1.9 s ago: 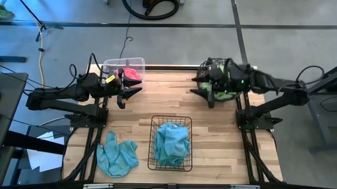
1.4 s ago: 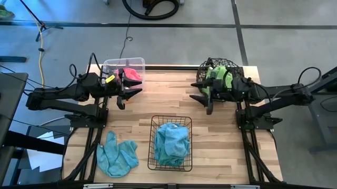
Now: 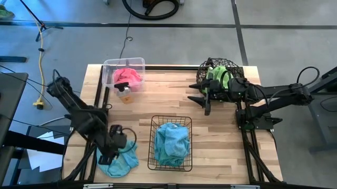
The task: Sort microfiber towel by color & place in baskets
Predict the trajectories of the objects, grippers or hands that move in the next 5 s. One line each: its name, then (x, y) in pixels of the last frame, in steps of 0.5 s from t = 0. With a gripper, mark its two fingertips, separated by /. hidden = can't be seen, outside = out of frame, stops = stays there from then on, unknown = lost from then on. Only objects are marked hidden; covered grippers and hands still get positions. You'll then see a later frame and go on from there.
blue microfiber towel: (117, 156) (117, 156) (117, 156) (117, 156) (121, 156) (130, 134) (142, 102) (160, 96) (160, 94) (171, 117) (177, 140)
robot's left gripper: (121, 145)/(119, 154) (115, 149)/(116, 159) (114, 155)/(116, 165) (114, 154)/(116, 163) (117, 158)/(117, 158) (121, 139)/(121, 139) (131, 100)/(131, 100) (150, 96)/(150, 96) (152, 94)/(152, 94) (166, 115)/(166, 115) (173, 139)/(173, 139)
robot's right gripper: (187, 97)/(189, 87) (188, 99)/(189, 90) (188, 100)/(190, 91) (188, 100)/(190, 91) (189, 101)/(190, 92) (188, 102)/(190, 95) (189, 99)/(188, 90) (190, 97)/(189, 87) (189, 98)/(188, 88) (199, 93)/(198, 83) (205, 96)/(204, 86)

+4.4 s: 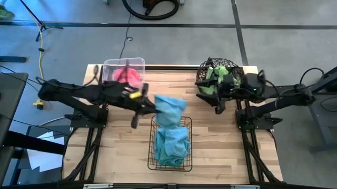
blue microfiber towel: (169, 111) (178, 140) (174, 142) (172, 143) stops
robot's left gripper: (161, 109)/(161, 109) (172, 137)/(172, 137) (170, 143)/(170, 143) (169, 141)/(168, 144) (162, 130)/(160, 138) (160, 101)/(158, 111) (151, 88)/(150, 97) (150, 89)/(150, 97) (138, 97)/(138, 100) (132, 102)/(132, 102) (132, 103)/(132, 103)
robot's right gripper: (195, 95)/(194, 85) (205, 95)/(204, 84) (204, 98)/(203, 88) (203, 98)/(202, 89) (203, 98)/(202, 89) (205, 94)/(204, 85) (196, 94)/(196, 84) (194, 96)/(194, 86) (195, 92)/(196, 82) (194, 92)/(195, 88) (201, 102)/(201, 102)

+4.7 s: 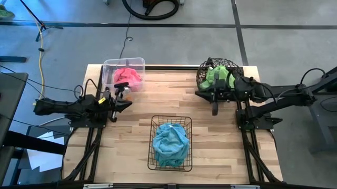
robot's right gripper: (195, 93)/(195, 92) (208, 107)/(208, 107) (212, 110)/(212, 110) (212, 116)/(212, 116) (209, 120)/(209, 120) stops

